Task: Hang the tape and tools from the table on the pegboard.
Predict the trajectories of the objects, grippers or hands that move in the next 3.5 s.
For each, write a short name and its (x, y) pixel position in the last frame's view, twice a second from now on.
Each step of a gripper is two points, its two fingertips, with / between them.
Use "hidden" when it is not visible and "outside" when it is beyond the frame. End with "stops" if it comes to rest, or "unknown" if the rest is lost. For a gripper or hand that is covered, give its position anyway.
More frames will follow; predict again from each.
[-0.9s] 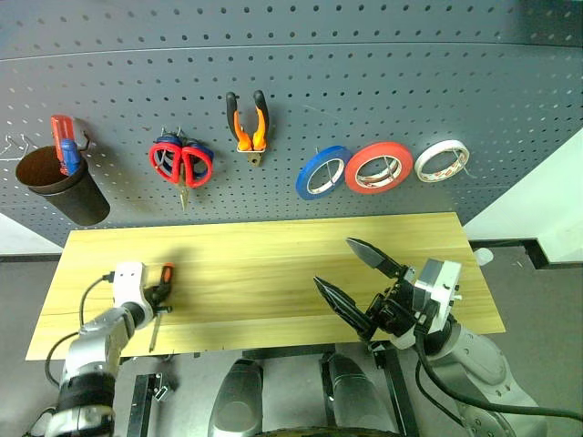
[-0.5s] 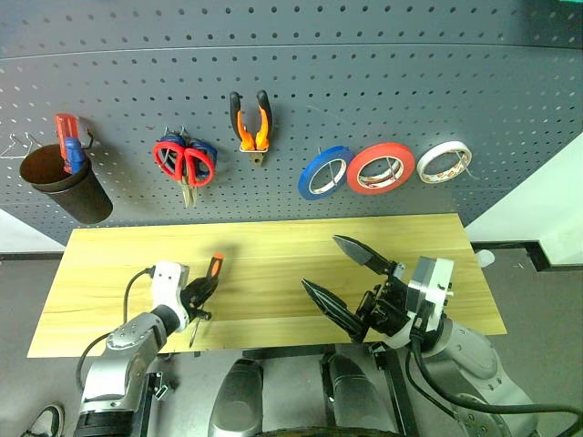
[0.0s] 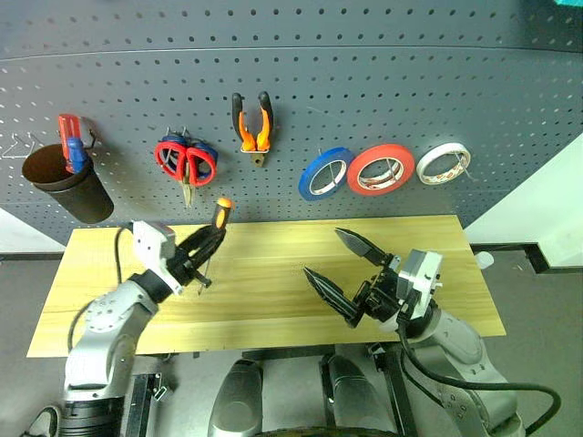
orange and black screwdriver: (214, 238) (167, 208) (107, 120) (61, 49) (79, 94) (97, 138) (103, 151) (114, 168)
left gripper: (216, 226)/(226, 230) (167, 196)/(178, 201) (97, 97)/(111, 99) (43, 17)/(61, 15) (52, 42)/(82, 44) (62, 67)/(104, 72) (128, 132)/(161, 142) (210, 221)/(235, 239)
right gripper: (334, 229)/(303, 267) (337, 227)/(306, 264) (336, 228)/(305, 264) (334, 229)/(303, 265) (335, 230)/(304, 265) (336, 230)/(305, 266) (339, 225)/(309, 259) (342, 218)/(314, 251)

